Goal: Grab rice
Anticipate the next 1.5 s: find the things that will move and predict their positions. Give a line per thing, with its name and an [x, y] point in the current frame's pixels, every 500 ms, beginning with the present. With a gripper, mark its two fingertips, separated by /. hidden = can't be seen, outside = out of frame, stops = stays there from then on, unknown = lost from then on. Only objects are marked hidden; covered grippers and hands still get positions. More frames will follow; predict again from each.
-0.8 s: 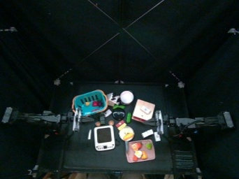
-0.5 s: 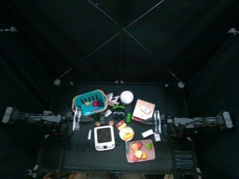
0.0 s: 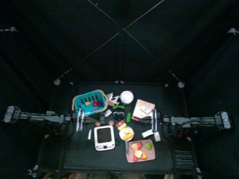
right gripper: [138, 119]/[138, 120] [141, 111]/[140, 112] [144, 106]/[142, 110] [147, 105]/[142, 111]

